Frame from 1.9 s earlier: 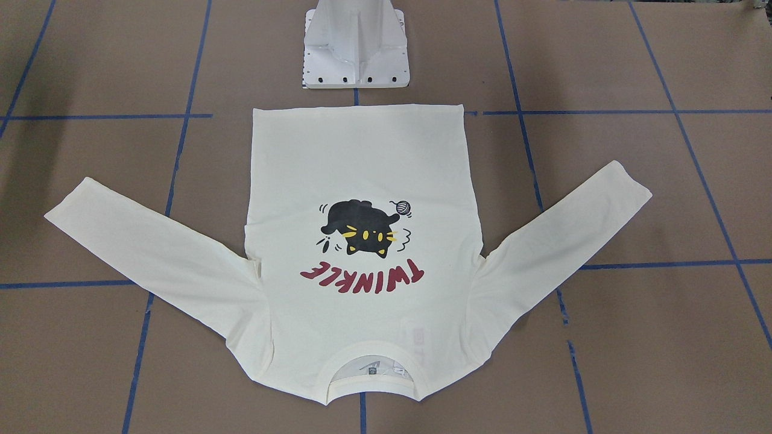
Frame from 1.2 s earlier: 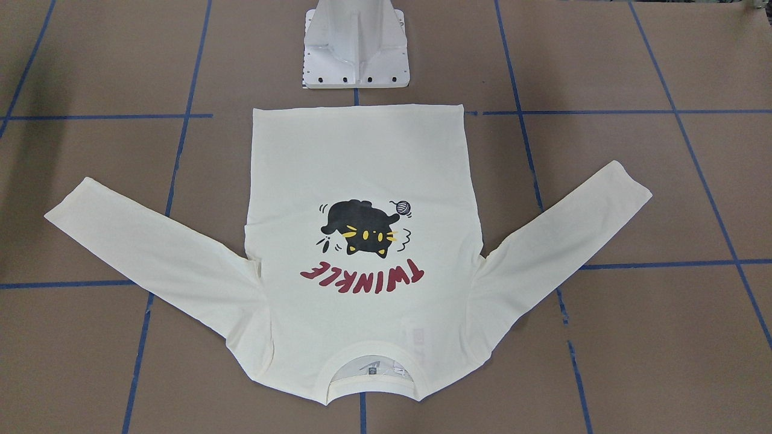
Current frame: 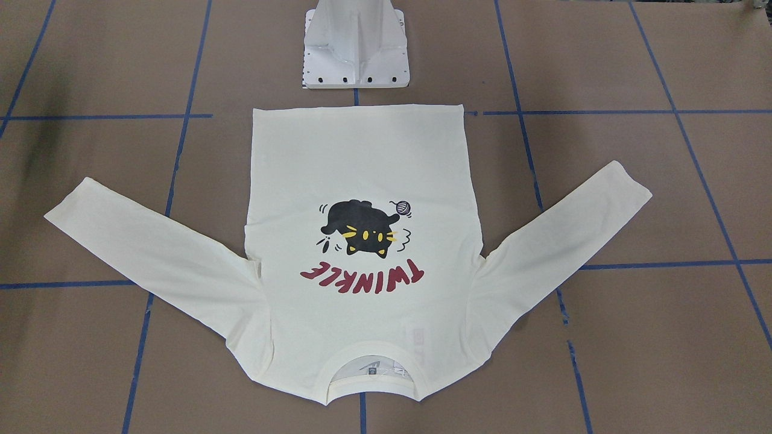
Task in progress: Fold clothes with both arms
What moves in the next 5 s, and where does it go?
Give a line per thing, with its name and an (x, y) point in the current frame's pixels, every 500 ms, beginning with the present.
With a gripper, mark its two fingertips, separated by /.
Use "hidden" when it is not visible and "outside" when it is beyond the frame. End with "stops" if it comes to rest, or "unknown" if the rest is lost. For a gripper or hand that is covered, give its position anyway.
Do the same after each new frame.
cream long-sleeve cat shirt: (359, 252) (359, 252) (359, 252) (359, 252) (359, 252) (360, 252) (361, 252) (366, 252) (374, 253) (382, 253) (388, 253)
robot's right gripper: outside (61, 215)/(23, 219) (64, 217)/(37, 219) (62, 218)/(36, 219) (62, 219)/(44, 220) (61, 218)/(61, 218) (78, 212)/(77, 212) (127, 240)/(126, 240) (220, 265)/(219, 265) (356, 278)/(355, 278) (435, 263)/(434, 263)

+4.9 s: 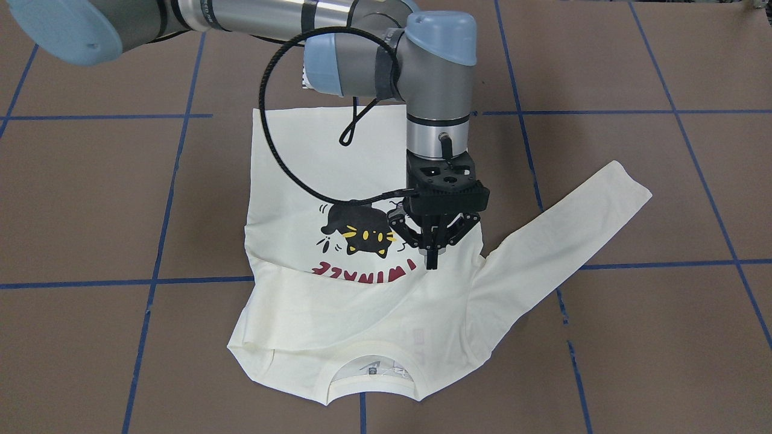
robot's left gripper: outside outside outside outside outside outside (750, 156)/(701, 134) (680, 156)/(639, 136) (651, 163)/(612, 146) (640, 169)/(605, 153) (633, 177)/(602, 164)
robot's right gripper: (430, 267)/(429, 267) (454, 249)/(453, 249) (477, 242)/(476, 242) (496, 241)/(468, 239) (506, 248)/(447, 240) (387, 262)/(319, 259) (204, 266)/(135, 280) (68, 246)/(1, 270) (23, 215)/outside stops

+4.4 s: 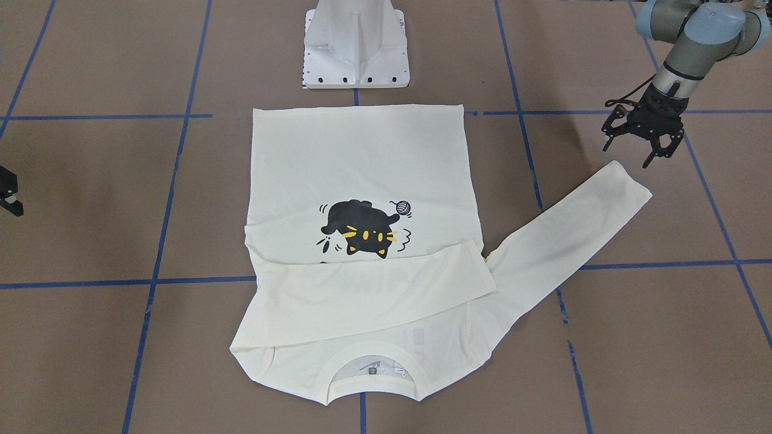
cream long-sleeve cat shirt: (390, 253) (390, 253) (390, 253) (388, 253) (384, 253) (376, 254) (369, 254) stops
robot's left gripper: (642, 167)/(606, 152) (635, 176)/(602, 162) (623, 177)/(607, 170) (610, 173)/(609, 173) (604, 208)/(602, 207) (555, 248)/(554, 247) (421, 273)/(419, 272) (320, 259)/(319, 259) (290, 251)/(288, 250) (311, 247)/(269, 233) (399, 247)/(353, 225)
robot's right gripper: (20, 212)/outside (20, 211)/outside (20, 211)/outside (19, 212)/outside (14, 209)/outside (6, 208)/outside outside outside outside outside (87, 226)/(24, 251)

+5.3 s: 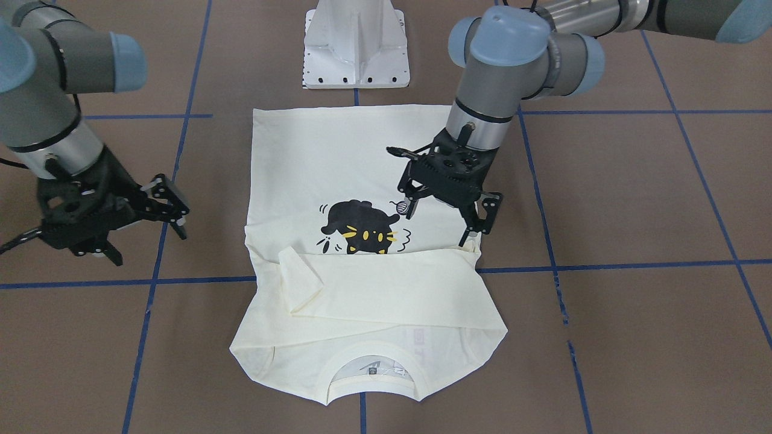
robot's left gripper: (459, 243)/(411, 218) (523, 236)/(474, 209) (538, 224)/(489, 199) (543, 221)/(494, 196) stops
robot's right gripper: (181, 236)/(122, 260) (271, 248)/(218, 262) (302, 244)/(251, 252) (334, 266)/(293, 272) (338, 274)/(305, 279) (332, 273)/(306, 277) (324, 278)/(299, 282) (321, 279)/(299, 283) (320, 280)/(299, 283) (317, 280)/(300, 284) (310, 283)/(308, 284)

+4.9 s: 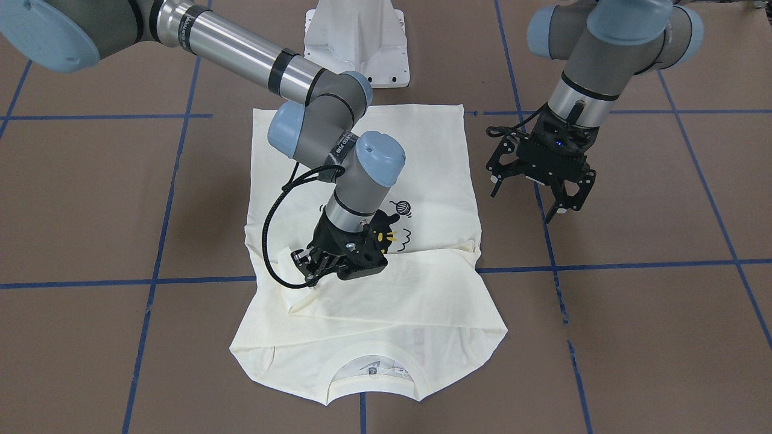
robot's left gripper: (544, 220)/(495, 196) (543, 219)/(495, 195) (543, 219)/(494, 195) (542, 218)/(493, 194) (539, 209)/(488, 185) (525, 168)/(476, 150) (478, 115)/(438, 106) (463, 105)/(440, 105) (469, 114)/(448, 116) stops
robot's right gripper: (312, 283)/(307, 284) (295, 295)/(294, 295) (253, 305)/(253, 306) (251, 312)/(238, 317) (272, 278)/(222, 294) (264, 190)/(216, 197) (269, 110)/(231, 113) (273, 91)/(240, 94) stops

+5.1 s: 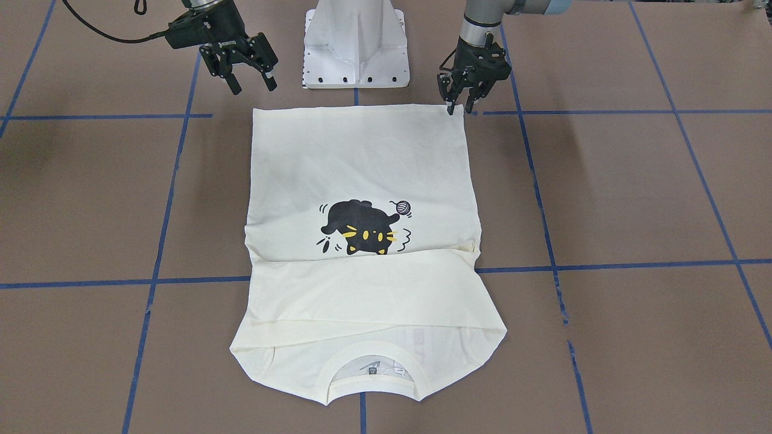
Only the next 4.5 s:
robot's left gripper: (467, 113)/(450, 114) (466, 114)/(451, 115) (464, 114)/(453, 115) (466, 114)/(454, 115) (464, 112)/(453, 112) (460, 110)/(454, 110) (456, 107)/(455, 107) (451, 100)/(450, 100) stops
robot's right gripper: (273, 91)/(240, 95) (273, 91)/(241, 95) (273, 91)/(241, 95) (274, 91)/(241, 95) (274, 91)/(241, 95) (274, 91)/(241, 95) (271, 96)/(238, 98) (256, 110)/(229, 108) (257, 114)/(232, 111) (265, 118)/(244, 114)

